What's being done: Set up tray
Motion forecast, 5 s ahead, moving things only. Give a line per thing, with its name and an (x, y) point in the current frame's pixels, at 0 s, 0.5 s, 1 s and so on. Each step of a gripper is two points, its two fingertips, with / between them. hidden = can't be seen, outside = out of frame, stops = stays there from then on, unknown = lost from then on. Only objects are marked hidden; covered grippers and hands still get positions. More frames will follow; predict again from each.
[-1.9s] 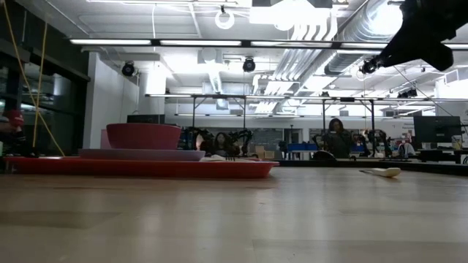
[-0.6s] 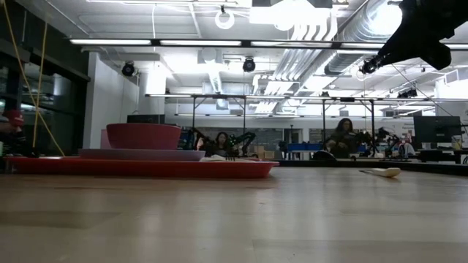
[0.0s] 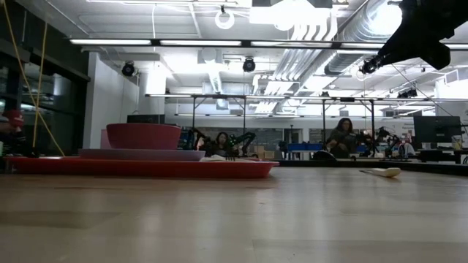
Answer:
grey spoon: hidden hidden hidden hidden hidden hidden hidden (58, 106) (138, 82) (203, 66) (235, 78)
robot's left gripper: outside outside outside outside outside outside outside (56, 124)/(56, 124) (170, 84)/(170, 84) (207, 70)/(207, 70) (244, 78)/(244, 78)
robot's right gripper: (378, 57)/(381, 63) (378, 57)/(381, 63) (377, 55)/(379, 60) (377, 52)/(379, 57) (377, 50)/(379, 56) stops

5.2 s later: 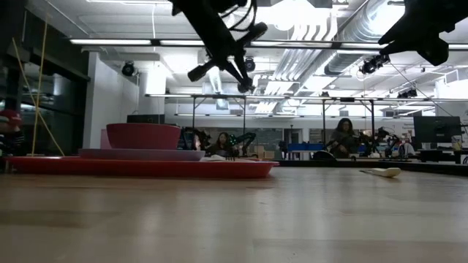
grey spoon: (245, 87) (238, 114) (231, 140) (220, 151) (218, 154) (218, 155) (219, 156) (220, 156) (217, 154) stops
robot's left gripper: (249, 87)/(249, 87) (233, 118)/(233, 118) (229, 134)/(229, 134) (225, 147)/(225, 147) (221, 153)/(221, 153) (219, 159)/(219, 159) (219, 159)/(221, 159) (220, 159)/(224, 158) (220, 158)/(223, 157) (214, 153)/(217, 152) (214, 153)/(218, 152)

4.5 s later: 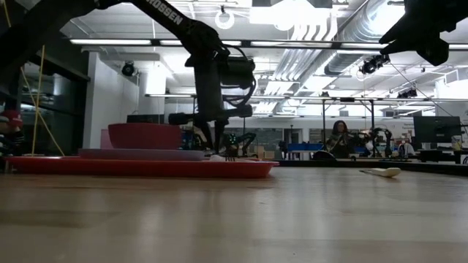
grey spoon: (214, 152) (215, 152) (215, 152) (215, 151) (215, 149) (216, 149) (218, 151) (222, 158) stops
robot's left gripper: (214, 153)/(217, 152) (214, 153)/(218, 152) (216, 152)/(219, 152) (214, 153)/(218, 152) (216, 152)/(220, 152) (217, 152)/(220, 152) (217, 152)/(220, 152) (215, 153)/(228, 150) (221, 140)/(236, 135) (229, 131)/(244, 125) (219, 142)/(234, 138)

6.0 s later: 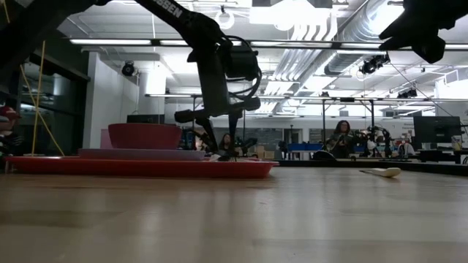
robot's left gripper: (217, 150)/(233, 147) (216, 159)/(232, 156) (212, 147)/(228, 145) (213, 110)/(228, 109) (209, 61)/(225, 59) (201, 25)/(216, 20) (173, 18)/(187, 13) (127, 36)/(141, 32) (111, 50)/(126, 44) stops
robot's right gripper: (379, 41)/(379, 47) (377, 37)/(378, 44) (378, 37)/(378, 44) (380, 41)/(380, 48) (361, 47)/(361, 53) (331, 43)/(331, 49) (292, 47)/(292, 55) (246, 56)/(247, 62) (237, 108)/(239, 112) (229, 131)/(231, 135) (230, 143)/(232, 146)

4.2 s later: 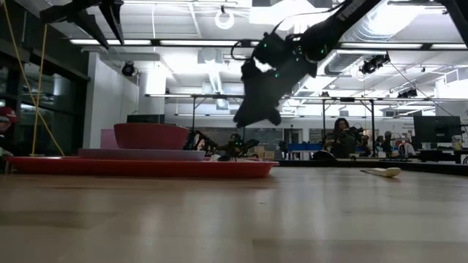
robot's right gripper: (233, 121)/(235, 124) (230, 136)/(232, 139) (229, 146)/(232, 148) (229, 153)/(231, 155) (228, 152)/(231, 154) (226, 157)/(228, 159) (222, 151)/(225, 152) (226, 154)/(228, 156) (225, 156)/(228, 157) (228, 146)/(230, 146) (256, 119)/(258, 119)

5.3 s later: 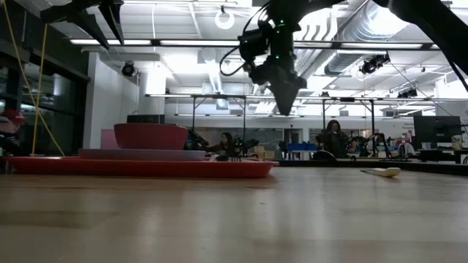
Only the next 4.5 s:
cream plastic knife: (382, 172) (382, 172) (382, 172) (382, 172) (382, 172) (382, 172) (382, 172) (384, 172) (384, 172) (364, 168)
robot's left gripper: (110, 50)/(124, 44) (98, 50)/(111, 44) (111, 55)/(119, 43) (122, 52)/(125, 36) (117, 53)/(120, 38) (110, 44)/(110, 27) (107, 45)/(107, 28) (101, 40)/(98, 21) (94, 36)/(89, 16) (94, 37)/(88, 17)
robot's right gripper: (284, 116)/(287, 116) (302, 108)/(305, 107) (330, 96)/(334, 96) (348, 114)/(355, 116) (362, 123)/(370, 124) (369, 143)/(377, 143) (378, 162)/(385, 160) (382, 188)/(389, 186) (375, 184)/(379, 183) (369, 179)/(370, 179)

